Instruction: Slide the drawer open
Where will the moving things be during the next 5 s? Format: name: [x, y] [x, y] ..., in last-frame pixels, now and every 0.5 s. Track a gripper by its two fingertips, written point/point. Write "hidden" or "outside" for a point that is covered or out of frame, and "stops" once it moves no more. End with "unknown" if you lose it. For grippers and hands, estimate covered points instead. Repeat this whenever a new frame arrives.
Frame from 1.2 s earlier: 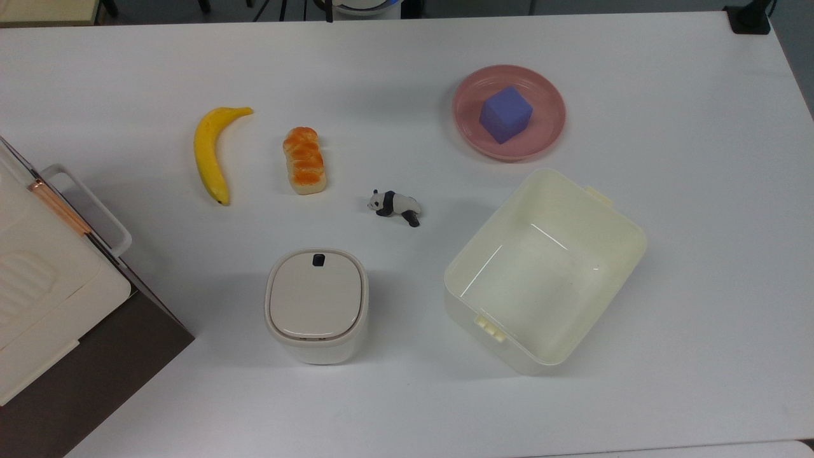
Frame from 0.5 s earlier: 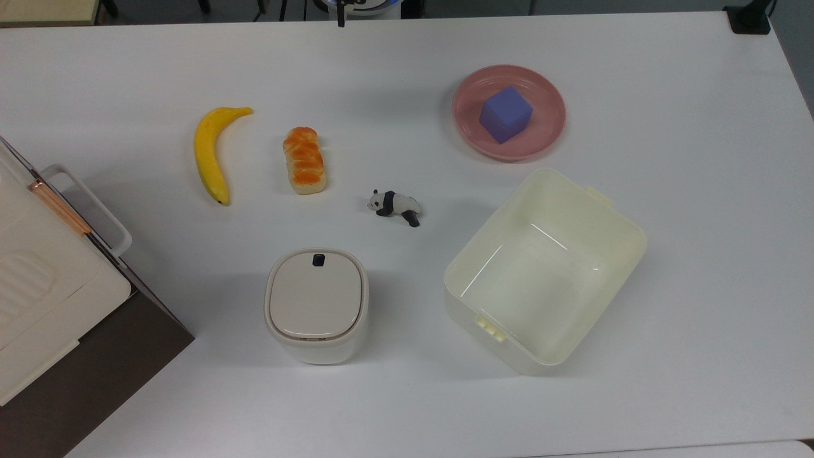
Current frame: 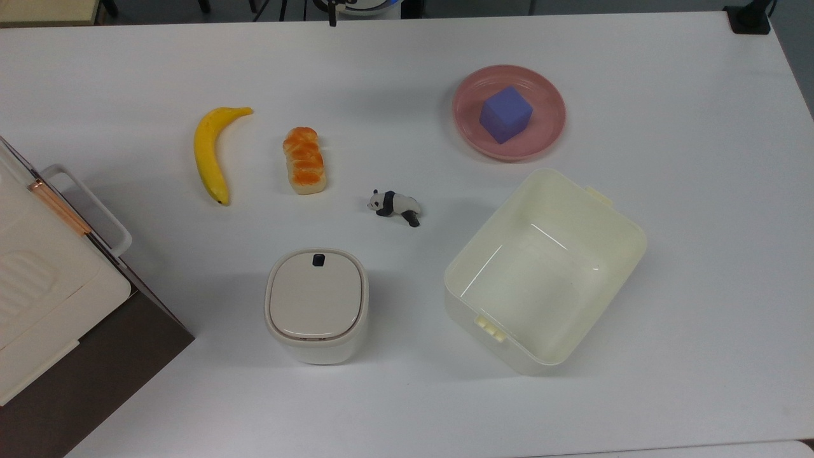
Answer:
gripper: [259, 9]/[329, 21] [252, 9]/[323, 21] [252, 8]/[322, 21] [254, 12]/[326, 21] [198, 60]/[270, 51] [137, 149]/[207, 133] [105, 196]/[171, 177] [97, 204]/[152, 183] [97, 205]/[140, 190] [96, 211]/[135, 198] [103, 207]/[112, 204]

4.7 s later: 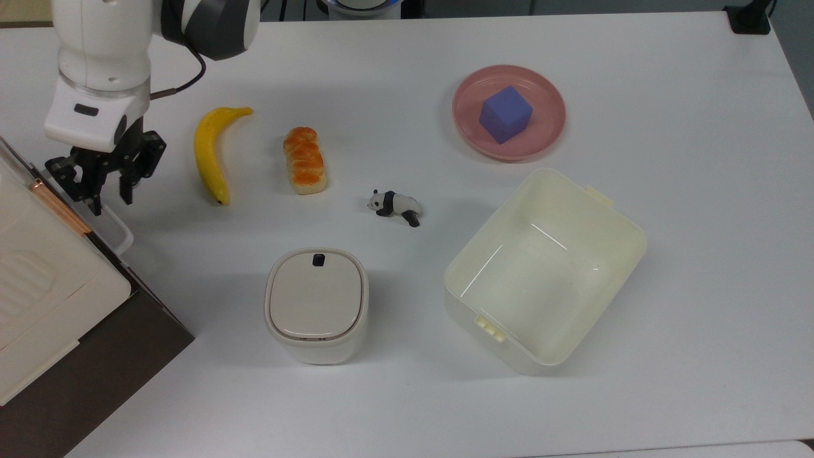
wooden drawer with white handle: [32, 256] [37, 252] [41, 250] [75, 225] [100, 208] stops
gripper: [96, 210]/[126, 200] [103, 207]/[112, 204] [104, 206]/[113, 203] [134, 185]/[142, 182] [173, 162]/[180, 160] [173, 161]/[184, 157] [161, 161]/[193, 149] [157, 160]/[195, 146] [186, 147]/[228, 133] [260, 121]/[321, 113] [289, 77]/[358, 75]

